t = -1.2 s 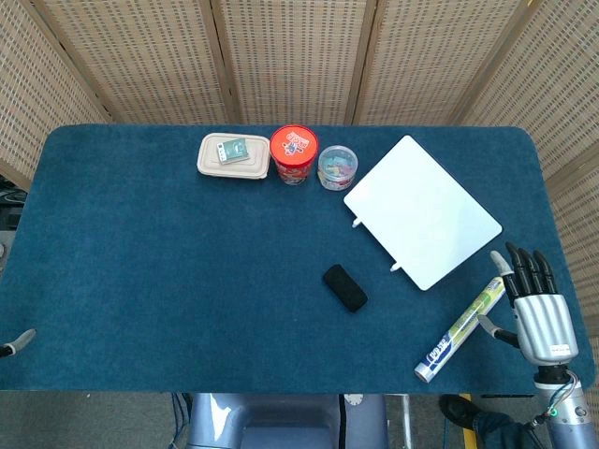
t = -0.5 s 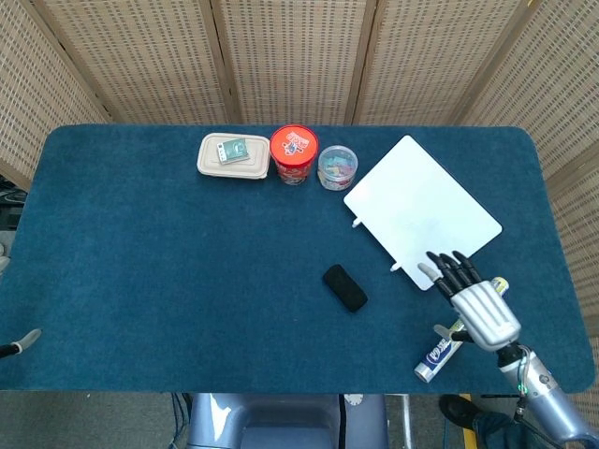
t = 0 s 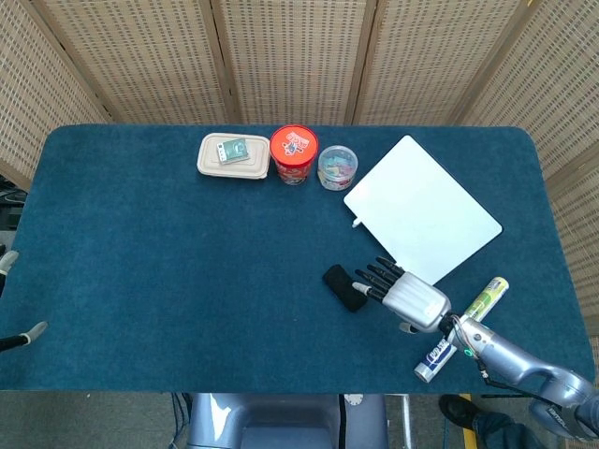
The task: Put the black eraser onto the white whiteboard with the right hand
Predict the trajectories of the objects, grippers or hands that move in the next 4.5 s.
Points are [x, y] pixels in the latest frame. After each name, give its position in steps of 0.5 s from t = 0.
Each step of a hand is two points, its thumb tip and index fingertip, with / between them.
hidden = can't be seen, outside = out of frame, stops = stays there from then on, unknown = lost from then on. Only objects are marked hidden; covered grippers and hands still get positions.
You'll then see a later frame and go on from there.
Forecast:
black eraser: [345, 287] [345, 287] [345, 287] [345, 287] [346, 280] hidden hidden hidden hidden [439, 227]
left robot hand: [47, 324]/[18, 253] [50, 319]/[23, 249] [51, 318]/[24, 248] [51, 319]/[24, 248] [52, 320]/[26, 249] [55, 322]/[31, 251] [56, 323]/[32, 252] stops
right robot hand: [401, 326]/[353, 284] [375, 318]/[329, 277] [360, 315]/[317, 275] [353, 314]/[316, 278] [351, 306]/[318, 272] [377, 273]/[352, 241] [411, 249]/[393, 224] [423, 244]/[409, 215] [424, 246]/[407, 205] [446, 270]/[435, 212]

